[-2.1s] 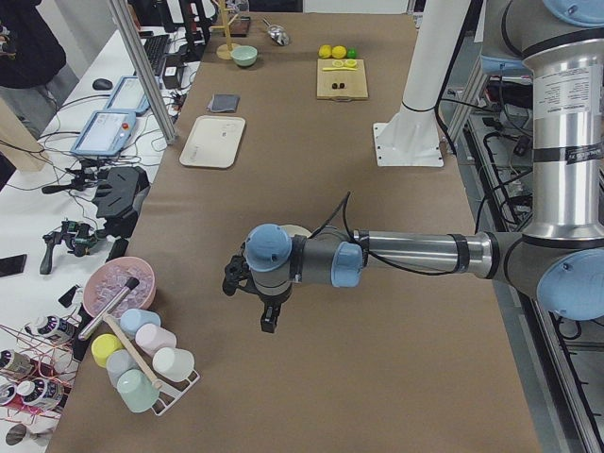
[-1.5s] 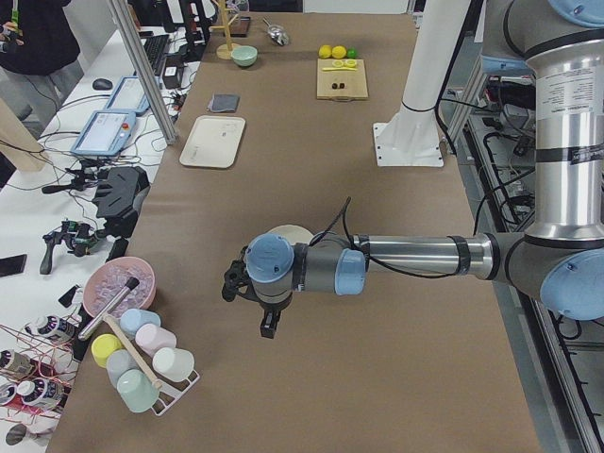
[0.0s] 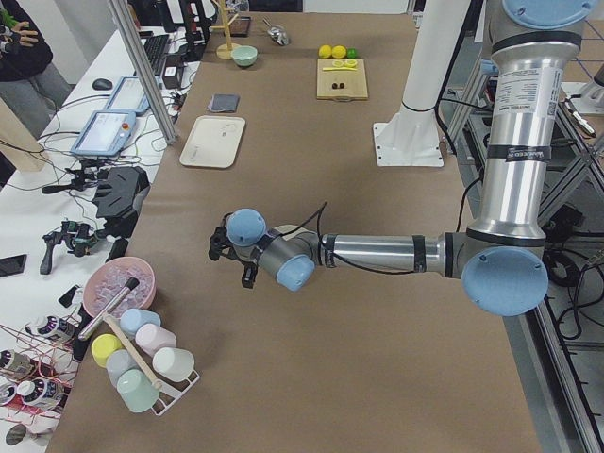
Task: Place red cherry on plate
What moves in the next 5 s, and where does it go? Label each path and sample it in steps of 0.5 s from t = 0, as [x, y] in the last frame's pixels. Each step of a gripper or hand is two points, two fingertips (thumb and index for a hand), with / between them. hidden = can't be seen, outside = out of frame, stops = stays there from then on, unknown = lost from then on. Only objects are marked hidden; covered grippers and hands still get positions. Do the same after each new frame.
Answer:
round cream plate: [290, 246] [290, 246] [290, 246] [290, 246] [290, 246] [291, 244] [292, 239] [284, 206] [275, 174] [267, 141] [289, 134]
bystander's hand: [28, 23]/[37, 33] outside outside outside [35, 50]/[39, 54] [37, 51]/[40, 57] [38, 53]/[41, 59] stops
robot's left gripper: [252, 281]/[259, 253] [262, 279]/[269, 253] [268, 281]/[275, 256] [274, 285]/[281, 262] [276, 288]/[283, 267] [280, 280]/[284, 266] [283, 272]/[284, 269] [286, 265]/[287, 262] [274, 215]/[274, 213] [272, 161]/[272, 159] [297, 151]/[297, 150]

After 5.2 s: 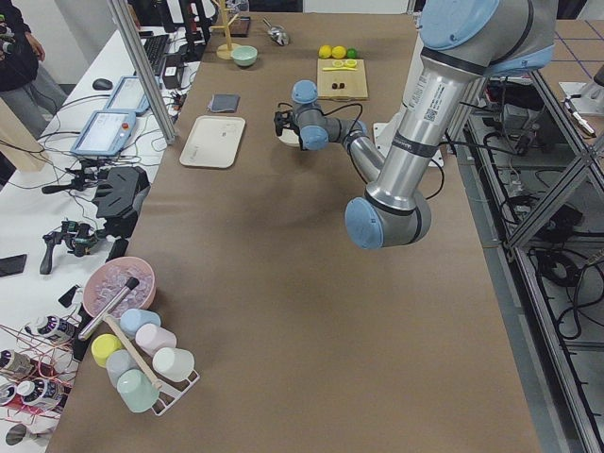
robot's left gripper: [302, 149]/[302, 148] [303, 148]/[303, 147] [299, 155]/[299, 154] [297, 159]/[297, 155] [293, 160]/[292, 142] [277, 177]/[279, 154] [263, 231]/[270, 202] [259, 248]/[268, 218] stops
robot's right gripper: outside outside outside outside outside outside outside [312, 5]/outside [316, 45]/[317, 35] [324, 70]/[326, 59] [325, 83]/[326, 72]

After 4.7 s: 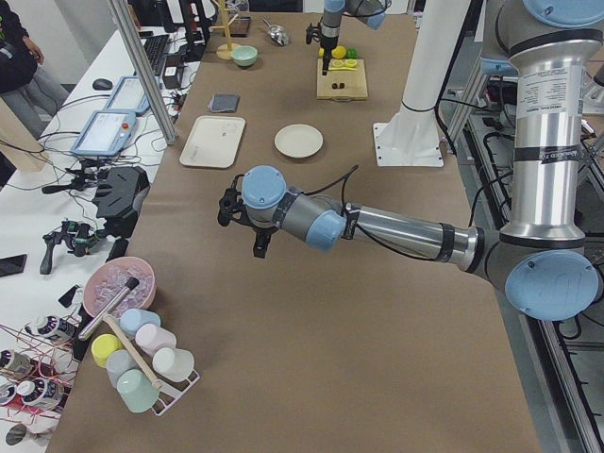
pair of dark red cherries: [338, 86] [338, 86] [337, 84] [335, 82] [334, 79] [325, 67] [309, 49] [306, 77] [302, 104] [298, 132] [302, 138]
bystander's hand: [36, 59]/[40, 64] [50, 62]/[54, 69] [54, 66]/[58, 73] [50, 70]/[55, 78] [47, 75]/[51, 82] [45, 78]/[49, 84] [45, 78]/[50, 85] [45, 73]/[49, 80] [44, 69]/[49, 76] [43, 64]/[48, 72] [46, 64]/[50, 71]
robot's right gripper: [324, 76]/[326, 64] [326, 84]/[327, 74] [329, 87]/[330, 78] [334, 86]/[335, 83] [334, 83]/[334, 82] [323, 62]/[324, 61] [304, 46]/[304, 45] [285, 65]/[286, 64] [286, 99]/[287, 98] [292, 129]/[293, 128] [299, 139]/[299, 137]

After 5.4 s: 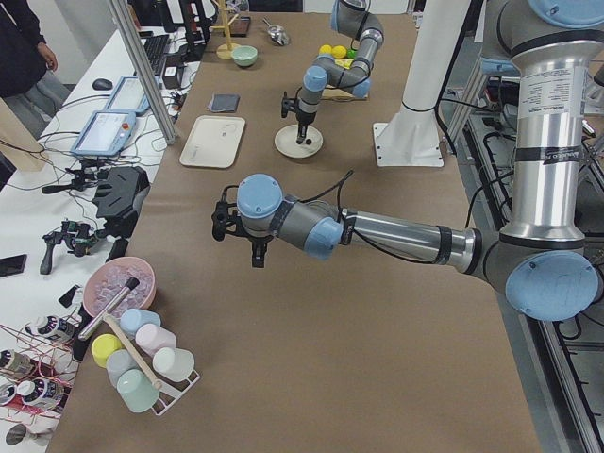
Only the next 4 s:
bystander's hand: [47, 64]/[52, 71] [39, 56]/[44, 62] [30, 47]/[35, 53] [22, 39]/[27, 44] outside outside [57, 45]/[60, 51] [61, 45]/[65, 51] [70, 45]/[75, 52]
robot's left gripper: [259, 259]/[263, 227] [260, 264]/[262, 232] [259, 280]/[261, 248] [259, 305]/[264, 272] [258, 320]/[263, 287] [259, 318]/[264, 286] [281, 325]/[285, 292] [294, 343]/[295, 308] [289, 359]/[289, 323]
robot's right gripper: [298, 141]/[298, 138] [289, 128]/[291, 115] [284, 74]/[284, 62] [274, 35]/[271, 25] [279, 13]/[275, 4] [289, 7]/[284, 0] [307, 7]/outside stops

